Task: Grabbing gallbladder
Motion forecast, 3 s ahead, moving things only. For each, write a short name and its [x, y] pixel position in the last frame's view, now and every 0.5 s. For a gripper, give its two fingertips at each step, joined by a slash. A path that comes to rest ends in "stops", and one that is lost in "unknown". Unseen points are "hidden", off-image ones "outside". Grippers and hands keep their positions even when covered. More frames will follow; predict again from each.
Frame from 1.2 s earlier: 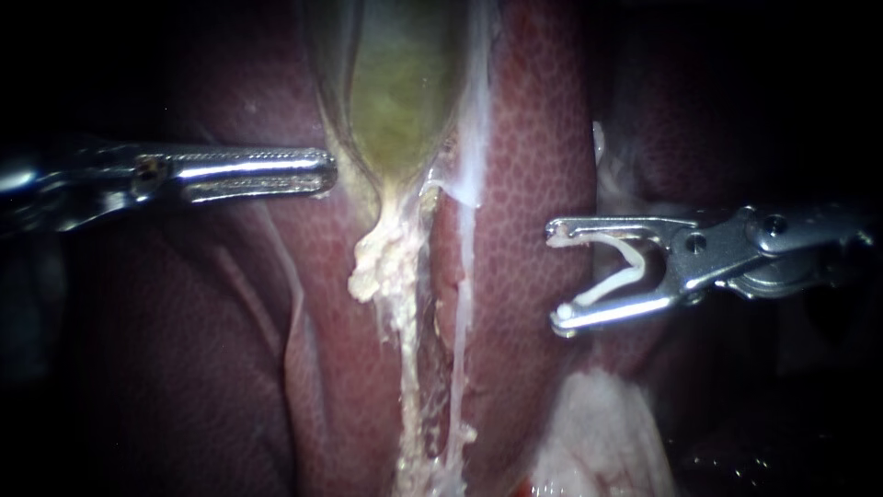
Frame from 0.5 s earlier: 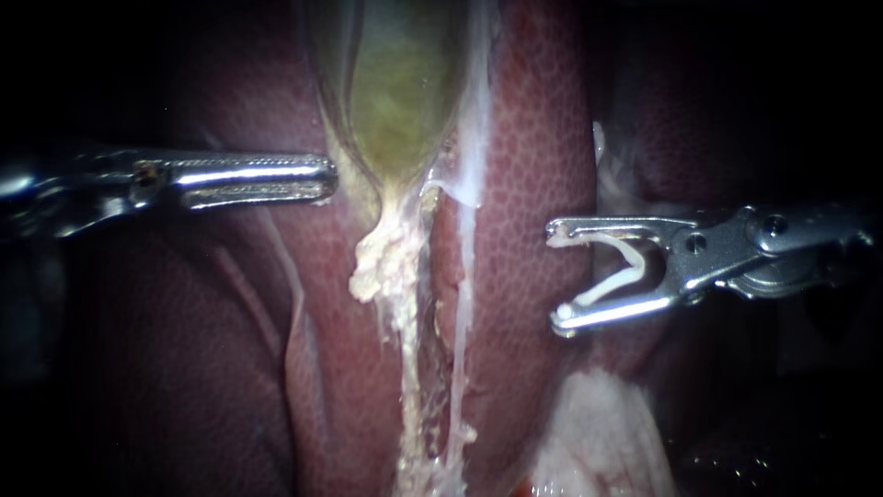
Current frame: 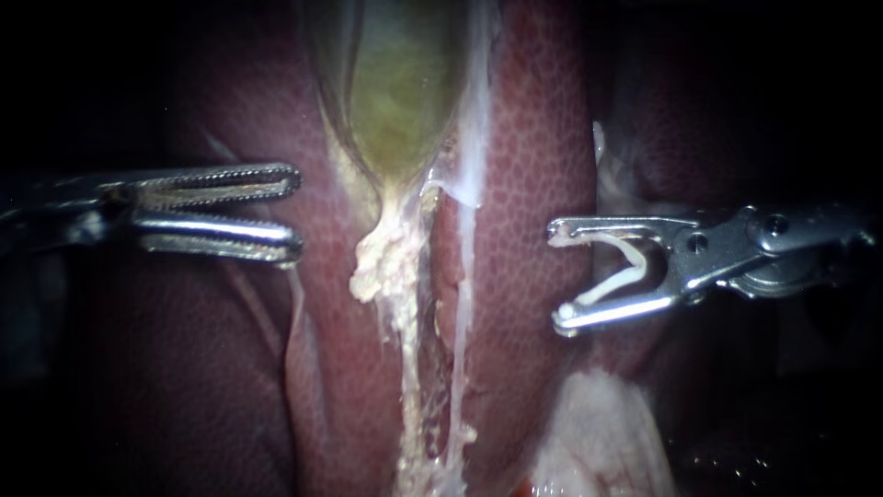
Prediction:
left gripper: [298, 177]/[299, 248] [335, 198]/[339, 266] [371, 219]/[378, 284] [394, 237]/[401, 285] [395, 248]/[399, 261] [379, 248]/[385, 260] [301, 206]/[305, 217]

